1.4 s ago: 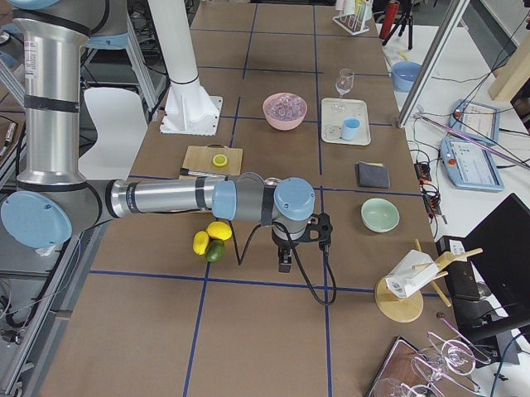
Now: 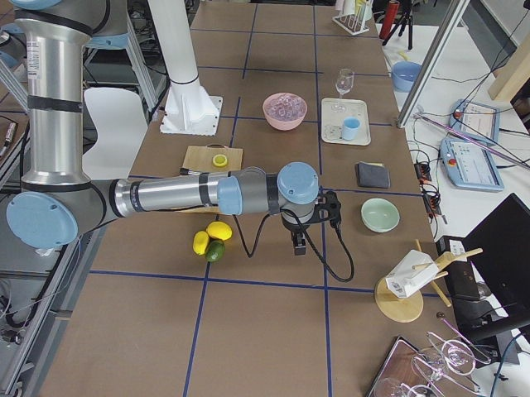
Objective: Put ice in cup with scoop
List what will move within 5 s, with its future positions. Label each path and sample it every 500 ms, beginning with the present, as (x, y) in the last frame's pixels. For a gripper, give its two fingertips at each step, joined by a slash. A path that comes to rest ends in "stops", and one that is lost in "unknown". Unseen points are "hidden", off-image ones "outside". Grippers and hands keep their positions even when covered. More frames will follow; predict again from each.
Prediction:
robot's left gripper: outside/(314, 4) (321, 16)/(309, 21) (321, 23)/(308, 27) (319, 45)/(304, 49) (314, 53)/(299, 56) (304, 64)/(287, 65) (302, 67)/(285, 68) (301, 69)/(284, 70) (299, 73)/(281, 74) stops
robot's right gripper: (294, 219)/(298, 248) (298, 200)/(299, 228) (297, 188)/(300, 214) (296, 183)/(301, 209) (295, 182)/(301, 207) (289, 170)/(291, 193) (283, 164)/(284, 185) (271, 158)/(268, 177) (262, 165)/(257, 183) (255, 170)/(250, 186) (253, 174)/(250, 191)

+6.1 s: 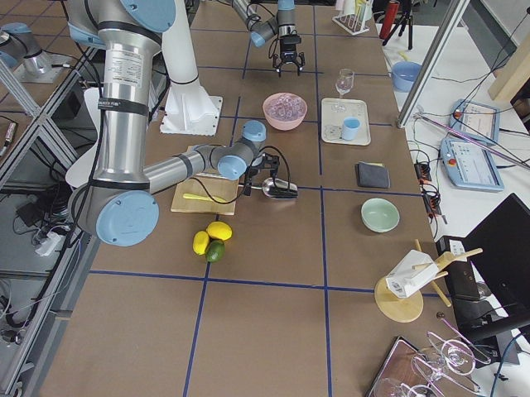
metal scoop: (275, 189) (275, 189) (277, 182) (284, 169) (294, 153) (299, 142) (300, 138) (300, 133) (300, 127) (298, 123) (296, 120)
robot's left gripper: (298, 77)/(280, 78) (298, 77)/(280, 78) (298, 77)/(281, 79) (298, 77)/(281, 79) (298, 77)/(281, 79) (298, 77)/(281, 79) (298, 77)/(281, 79) (298, 78)/(281, 79) (294, 82)/(277, 83) (292, 86)/(275, 87) (290, 93)/(273, 93)
robot's right gripper: (250, 177)/(247, 194) (249, 181)/(246, 195) (248, 184)/(247, 188) (256, 168)/(255, 172) (265, 158)/(264, 163) (274, 153)/(276, 157) (279, 159)/(282, 162) (281, 156)/(285, 159) (279, 145)/(283, 148) (281, 145)/(286, 147) (279, 136)/(284, 138)

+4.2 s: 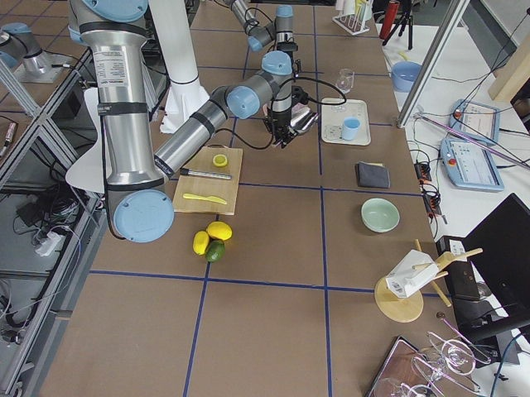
metal scoop: (300, 125) (297, 122) (294, 118) (291, 113) (288, 109) (287, 109) (287, 106) (288, 101) (288, 101) (286, 105) (286, 107)
robot's left gripper: (293, 84)/(276, 84) (291, 88)/(274, 88) (291, 95)/(274, 94) (292, 97)/(275, 96) (293, 97)/(275, 97) stops
robot's right gripper: (279, 144)/(283, 146) (281, 145)/(286, 147) (278, 132)/(283, 134) (279, 127)/(284, 128) (278, 124)/(283, 125) (278, 125)/(283, 126) (282, 122)/(288, 122) (285, 115)/(290, 115) (285, 108)/(290, 108) stops

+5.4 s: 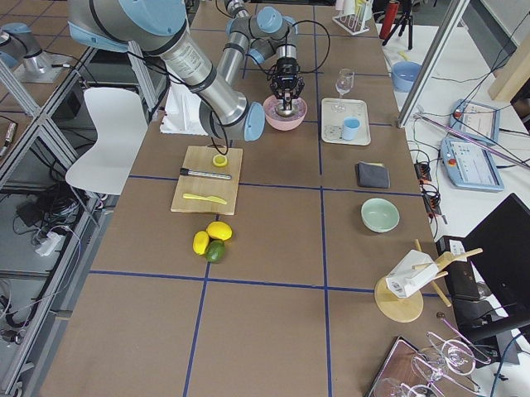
metal scoop: (285, 108) (285, 108) (286, 109) (286, 110) (289, 111) (291, 113) (293, 114) (296, 115) (299, 116) stops
robot's right gripper: (285, 110)/(290, 110) (285, 111)/(290, 111) (286, 112)/(291, 111) (288, 114)/(293, 114) (290, 115)/(295, 115) (292, 119)/(297, 119) (297, 126)/(302, 125) (298, 133)/(302, 133) (297, 136)/(301, 135) stops

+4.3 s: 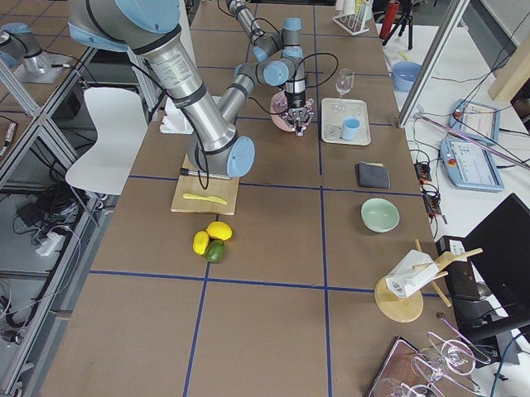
metal scoop: (301, 117) (300, 118) (299, 120) (301, 119) (305, 117) (310, 114) (316, 112) (328, 108) (334, 107) (339, 107) (342, 108)
robot's left gripper: (301, 96)/(283, 97) (302, 94)/(284, 95) (302, 94)/(285, 95) (302, 94)/(284, 95) (303, 93)/(285, 94) (303, 89)/(285, 90) (303, 82)/(286, 84) (314, 67)/(298, 71) (315, 59)/(299, 63) (318, 54)/(303, 57) (326, 39)/(313, 45)
robot's right gripper: (296, 135)/(301, 135) (295, 135)/(300, 134) (294, 138)/(299, 138) (295, 136)/(300, 136) (297, 134)/(302, 134) (303, 130)/(307, 130) (312, 128)/(317, 129) (318, 127)/(323, 127) (321, 127)/(326, 128) (322, 130)/(327, 131) (327, 132)/(332, 134)

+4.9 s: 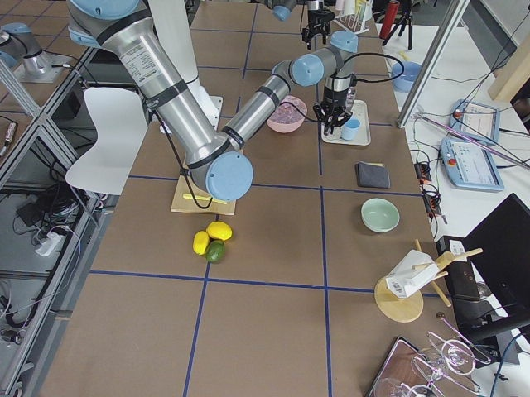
metal scoop: (342, 107) (344, 113) (345, 119) (346, 121) (347, 121) (347, 120) (346, 119) (346, 118) (349, 116) (350, 125) (348, 140)
robot's left gripper: (324, 43)/(310, 48) (328, 32)/(317, 38) (329, 28)/(318, 35) (329, 28)/(318, 34) stops
robot's right gripper: (326, 131)/(331, 133) (327, 141)/(332, 143) (328, 142)/(333, 144) (329, 137)/(334, 139) (332, 137)/(337, 138) (332, 131)/(336, 132) (330, 132)/(334, 133) (330, 132)/(335, 134) (332, 131)/(337, 132) (343, 134)/(348, 136) (337, 149)/(342, 153)

